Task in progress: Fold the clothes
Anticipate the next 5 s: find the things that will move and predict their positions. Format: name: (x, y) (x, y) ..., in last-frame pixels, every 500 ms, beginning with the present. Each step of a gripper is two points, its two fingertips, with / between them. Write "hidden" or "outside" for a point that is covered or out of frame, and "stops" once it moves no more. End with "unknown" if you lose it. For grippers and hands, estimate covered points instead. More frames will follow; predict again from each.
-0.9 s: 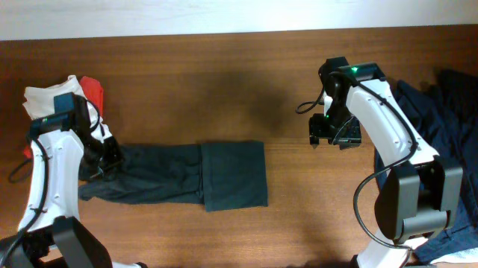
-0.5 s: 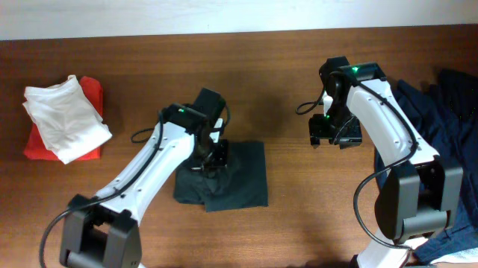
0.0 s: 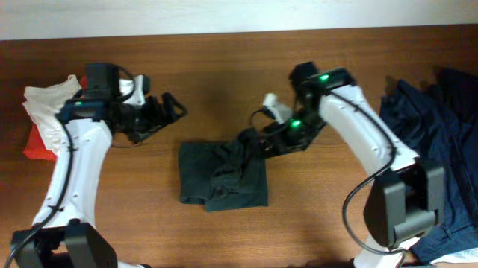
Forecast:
dark green garment: (223, 174) (235, 179) (241, 179) (241, 179) (238, 185) (236, 189) (177, 166) (117, 143) (58, 120) stops
robot's left gripper: (163, 126)/(189, 111) (151, 161)/(180, 143) (187, 184)/(216, 177) (179, 128)/(212, 127) (184, 200)/(215, 191) (215, 163)/(237, 164) (120, 89)/(120, 89) (15, 118)/(34, 104) (109, 77)/(144, 69) (133, 148)/(174, 148) (116, 190)/(162, 193)
robot's right gripper: (257, 158)/(275, 154) (274, 192)/(296, 186) (273, 190)/(274, 189) (282, 173)/(296, 174) (279, 167)/(293, 166) (281, 161)/(298, 161) (308, 169)/(327, 171) (309, 171)/(327, 173) (297, 170)/(330, 174) (327, 155)/(368, 155) (349, 181)/(393, 182)

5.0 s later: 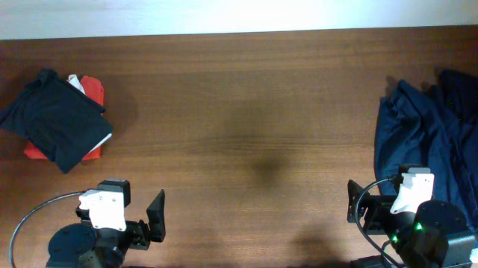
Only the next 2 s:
robot's left gripper: (116, 190)/(162, 193) (121, 210)/(165, 212) stops
robot's right gripper: (349, 181)/(393, 182) (352, 160)/(395, 161) (334, 167)/(374, 162) stops

